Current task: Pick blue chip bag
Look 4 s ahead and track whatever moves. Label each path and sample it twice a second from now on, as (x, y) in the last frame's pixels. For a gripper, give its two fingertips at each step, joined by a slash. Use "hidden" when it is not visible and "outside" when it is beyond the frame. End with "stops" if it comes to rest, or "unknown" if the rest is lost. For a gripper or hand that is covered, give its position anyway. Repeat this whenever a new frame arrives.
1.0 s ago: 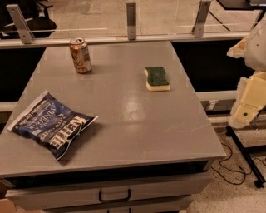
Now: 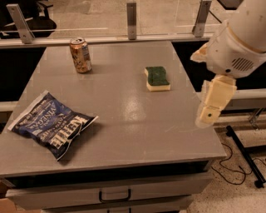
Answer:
blue chip bag: (50, 124) (50, 124) (50, 124) (50, 124) (50, 124) (50, 124) (47, 125) (51, 116) (59, 94)
robot gripper: (202, 125)/(192, 58) (163, 124)/(150, 59) (148, 126)/(136, 64) (125, 130)/(114, 73) (98, 139)/(90, 86) (79, 146)/(72, 98) (66, 145)/(63, 114) (67, 132)/(66, 109) (72, 108)/(74, 88)

